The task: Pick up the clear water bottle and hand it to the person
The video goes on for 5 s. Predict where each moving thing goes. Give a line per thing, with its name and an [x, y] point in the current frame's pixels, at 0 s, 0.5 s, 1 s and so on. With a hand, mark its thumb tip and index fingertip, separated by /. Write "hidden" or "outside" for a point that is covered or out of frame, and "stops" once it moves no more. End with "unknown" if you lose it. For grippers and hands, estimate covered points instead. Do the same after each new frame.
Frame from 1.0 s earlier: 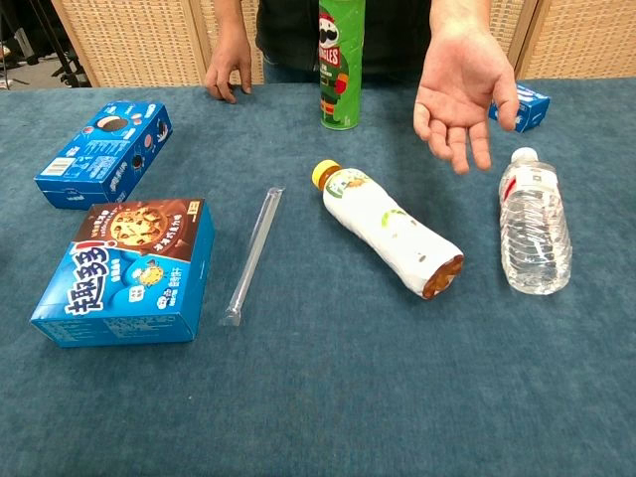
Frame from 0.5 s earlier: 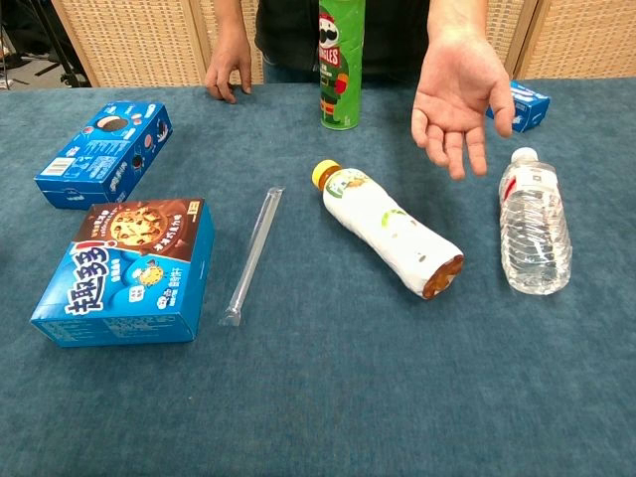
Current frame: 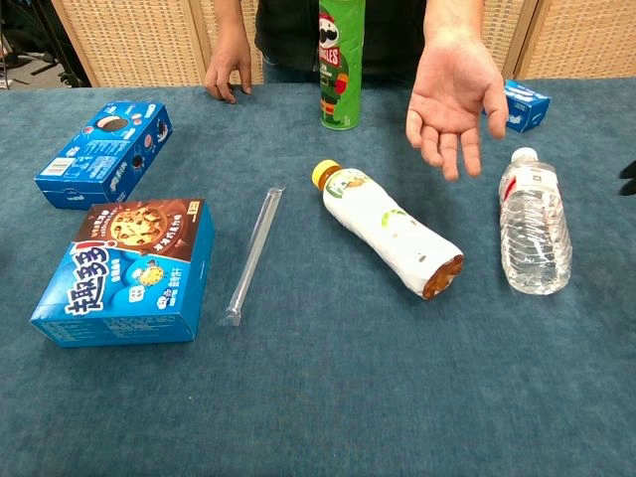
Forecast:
clear water bottle: [534, 224] [534, 224] [533, 223] [532, 223] [557, 211] [607, 127] [588, 56] [515, 41] [452, 42] [473, 67] [489, 102]
human hand on the right: [498, 136]/[474, 175] [495, 135]/[472, 174] [494, 136]/[471, 174] [493, 137]/[470, 174] [493, 137]/[471, 174] [500, 134]/[478, 172] [507, 131]/[485, 169] [505, 130]/[482, 165] [471, 132]/[453, 158] [490, 128]/[494, 146] [496, 107]/[509, 140]
black and white robot hand: [634, 256]/[621, 193] [634, 257]/[532, 201] [570, 248]/[489, 226] [562, 245]/[498, 235] [583, 227]/[520, 207] [621, 134]/[577, 105] [609, 61]/[559, 22] [522, 50]/[476, 8] [441, 49]/[408, 8] [448, 82]/[420, 26] [445, 104]/[430, 30]

